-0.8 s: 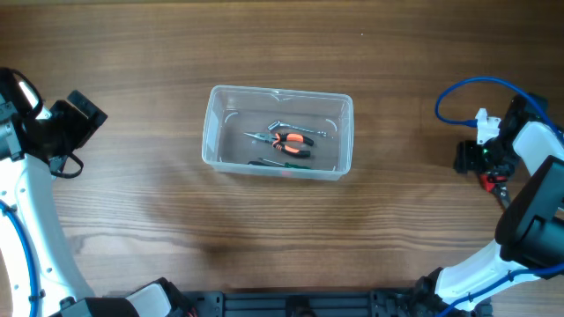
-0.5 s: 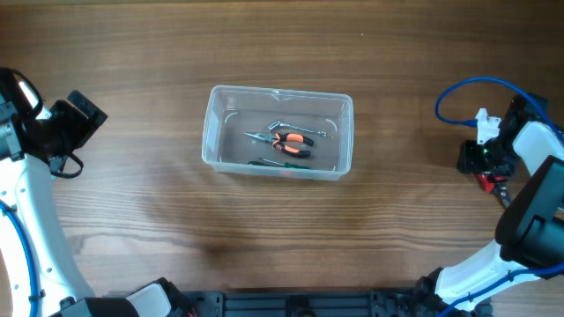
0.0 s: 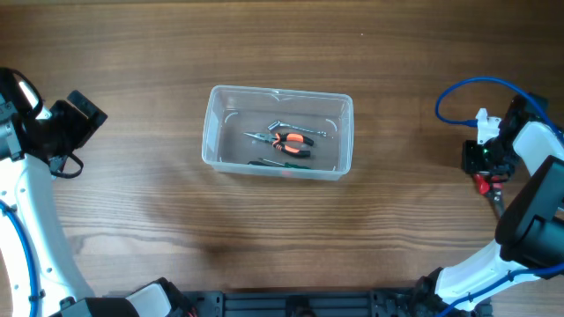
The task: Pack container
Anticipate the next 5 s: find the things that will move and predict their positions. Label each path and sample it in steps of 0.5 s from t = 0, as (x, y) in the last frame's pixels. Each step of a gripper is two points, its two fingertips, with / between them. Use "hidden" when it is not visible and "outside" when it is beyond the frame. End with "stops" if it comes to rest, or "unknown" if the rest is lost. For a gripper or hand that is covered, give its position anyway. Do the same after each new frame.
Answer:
red-handled snips: (489, 181) (477, 186) (442, 160) (332, 87) (298, 132) stops
robot's left gripper: (67, 150)/(100, 112) (67, 150)/(100, 113) (68, 151)/(101, 114) (68, 151)/(101, 114) (68, 151)/(101, 114) (78, 143)/(115, 110) (125, 63)/(176, 54) (95, 100)/(153, 88) (103, 172)/(154, 156) stops
robot's right gripper: (463, 167)/(475, 168) (468, 168)/(471, 168) (462, 135)/(465, 136) (309, 76)/(311, 73) (279, 129)/(280, 125) (285, 79)/(315, 39) outside (423, 97)/(478, 86) (402, 169)/(451, 157) (399, 169)/(447, 158) (412, 180)/(470, 167)

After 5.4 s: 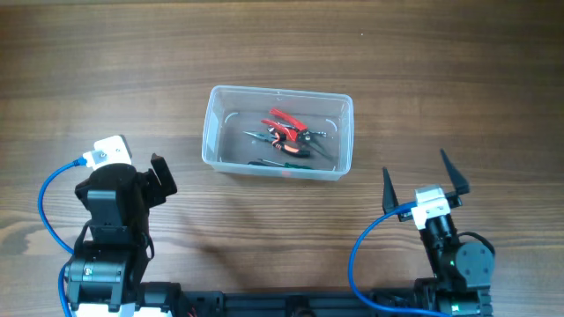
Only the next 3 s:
robot's left gripper: (103, 173)/(154, 157) (103, 173)/(154, 157) (103, 173)/(154, 157) (104, 175)/(155, 159) (128, 171)/(178, 166) (155, 167)/(199, 169) (156, 167)/(200, 169)

